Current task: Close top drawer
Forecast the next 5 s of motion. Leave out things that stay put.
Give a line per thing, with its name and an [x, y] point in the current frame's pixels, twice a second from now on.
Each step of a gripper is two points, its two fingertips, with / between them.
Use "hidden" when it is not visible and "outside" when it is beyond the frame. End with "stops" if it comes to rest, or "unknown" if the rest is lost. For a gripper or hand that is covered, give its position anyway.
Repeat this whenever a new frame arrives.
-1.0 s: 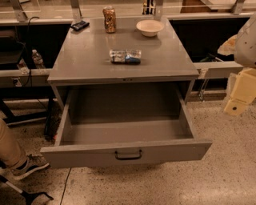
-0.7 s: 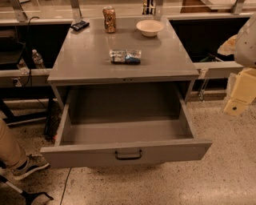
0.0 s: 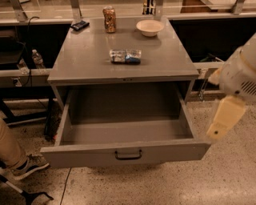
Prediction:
grey top drawer: [126, 126] [126, 126] [126, 126] [126, 126] [126, 126] [126, 126] [126, 125] [126, 123] [126, 122] [125, 116] [125, 110]
robot gripper with yellow fingers: [210, 141]/[209, 80] [185, 169]/[198, 122] [179, 177]/[189, 143] [179, 177]/[185, 154] [178, 177]/[179, 161] [177, 177]/[174, 167] [176, 171]/[171, 165] [174, 163]/[170, 158] [174, 157]/[170, 151] [170, 140]/[168, 134] [165, 125]/[162, 119]

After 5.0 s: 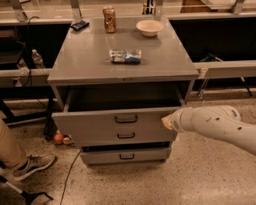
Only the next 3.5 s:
grey top drawer: [125, 110] [125, 107] [125, 106] [125, 105] [125, 102] stops
robot gripper with yellow fingers: [165, 125]/[162, 119] [161, 121]/[159, 115] [161, 119]/[158, 113] [159, 116]/[156, 110] [158, 113]/[156, 107] [162, 116]/[159, 111] [165, 120]/[162, 114] [168, 122]/[164, 117]

